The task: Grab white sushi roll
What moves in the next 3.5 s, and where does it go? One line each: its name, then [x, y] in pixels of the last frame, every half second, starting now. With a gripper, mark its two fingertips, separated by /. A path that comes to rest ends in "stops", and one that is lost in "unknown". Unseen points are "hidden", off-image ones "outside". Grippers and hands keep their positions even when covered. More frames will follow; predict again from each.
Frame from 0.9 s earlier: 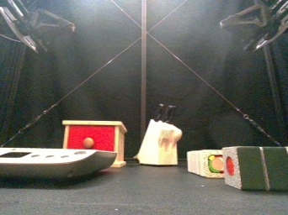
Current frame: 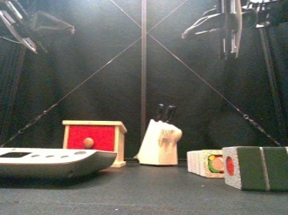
white sushi roll: [208, 163] [208, 163] [208, 163] [208, 163] [208, 163] [207, 161] [206, 158] [205, 154]
left gripper: [74, 29]/[73, 33] [73, 32]/[72, 36] [72, 34]/[71, 38] [72, 36]/[71, 40] [71, 39]/[70, 42] [71, 40]/[70, 44] stops
right gripper: [182, 35]/[183, 38] [191, 67]/[193, 69] [208, 97]/[210, 98] [204, 117]/[216, 120] [200, 136]/[221, 141] [196, 148]/[222, 153] [193, 149]/[217, 152] [190, 151]/[212, 151]

